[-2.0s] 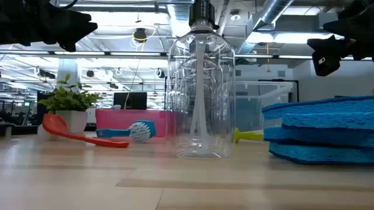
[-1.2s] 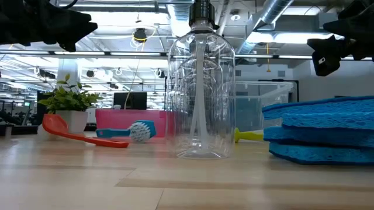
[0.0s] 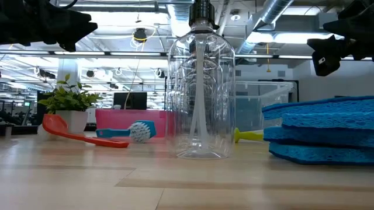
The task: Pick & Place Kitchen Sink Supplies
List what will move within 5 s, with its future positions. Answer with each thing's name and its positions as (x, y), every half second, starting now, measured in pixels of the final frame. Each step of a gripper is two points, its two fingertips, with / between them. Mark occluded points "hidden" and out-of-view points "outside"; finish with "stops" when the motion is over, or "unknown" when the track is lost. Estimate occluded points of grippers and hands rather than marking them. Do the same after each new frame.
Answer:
robot's left gripper: (97, 26)/(91, 18) (98, 26)/(93, 18) outside outside outside outside (112, 20)/(112, 7) (124, 27)/(126, 16) (130, 31)/(132, 20) (139, 32)/(140, 20) (142, 34)/(143, 23)
robot's right gripper: (321, 32)/(307, 45) (321, 32)/(307, 45) outside outside outside outside/(289, 2) outside/(269, 8) (258, 4)/(258, 12) outside/(273, 7) outside/(293, 2) (302, 4)/(301, 16)

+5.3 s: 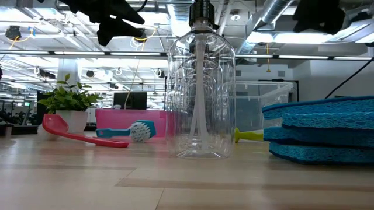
robot's left gripper: (142, 35)/(144, 24) (142, 35)/(144, 24) (145, 38)/(148, 28) (165, 51)/(164, 43) (178, 66)/(177, 59) (184, 67)/(183, 61) (185, 64)/(184, 57) (189, 61)/(188, 56) (191, 66)/(192, 60) (191, 67)/(192, 61) (190, 69)/(191, 62)
robot's right gripper: (296, 17)/(296, 28) (279, 45)/(280, 52) (275, 45)/(275, 51) (282, 25)/(281, 32) (287, 14)/(285, 21) stops

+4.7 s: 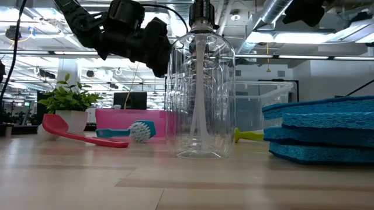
robot's left gripper: (190, 68)/(191, 62) (190, 69)/(191, 61) (193, 71)/(194, 64) (194, 69)/(195, 62) (196, 66)/(196, 59) (196, 66)/(197, 58) (196, 66)/(197, 58) (198, 65)/(199, 58) (206, 69)/(207, 61) (206, 70)/(207, 63) (206, 69)/(207, 64)

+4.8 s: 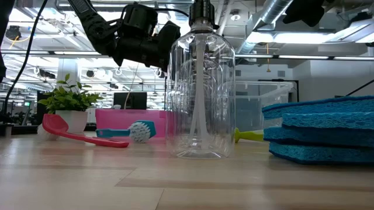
clear pump bottle: (195, 108) (195, 108) (195, 108) (195, 107) (195, 107) (195, 107) (195, 105) (194, 96) (192, 77) (184, 58) (168, 49)
robot's left gripper: (206, 69)/(207, 64) (206, 69)/(207, 64) (206, 69)/(207, 64) (207, 68)/(208, 63) (207, 68)/(208, 62) (207, 67)/(208, 62) (207, 66)/(208, 61) (205, 48)/(206, 42) (201, 29)/(201, 22) (192, 7)/outside outside

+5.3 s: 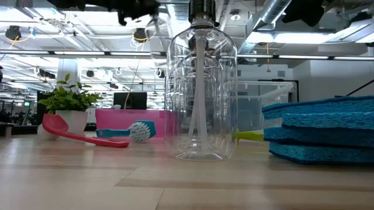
clear pump bottle: (158, 44) (147, 70) (141, 89) (138, 98) (136, 100) (134, 103) (135, 105) stops
robot's left gripper: (154, 13)/(159, 8) (146, 47)/(151, 45) (147, 70)/(152, 68) (143, 75)/(148, 72) (136, 77)/(142, 75) (137, 75)/(142, 73) (139, 78)/(144, 77) stops
robot's right gripper: (286, 12)/(284, 19) (286, 12)/(284, 20) (286, 12)/(284, 20) (286, 12)/(284, 20) (285, 15)/(282, 23) (282, 22)/(280, 28) (282, 21)/(280, 27) (283, 4)/(279, 11) outside/(301, 8) (316, 12)/(309, 22) (316, 37)/(309, 45)

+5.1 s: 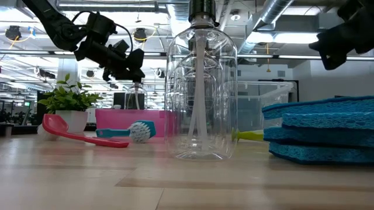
robot's left gripper: (139, 78)/(145, 76) (139, 78)/(145, 76) (139, 78)/(145, 76) (139, 78)/(145, 76) (137, 81)/(146, 78) (137, 78)/(146, 76) (136, 65)/(145, 62) (137, 48)/(145, 44) (147, 39)/(154, 32) (156, 25)/(159, 13) (165, 32)/(166, 19)
robot's right gripper: (316, 41)/(309, 48) (312, 60)/(307, 66) stops

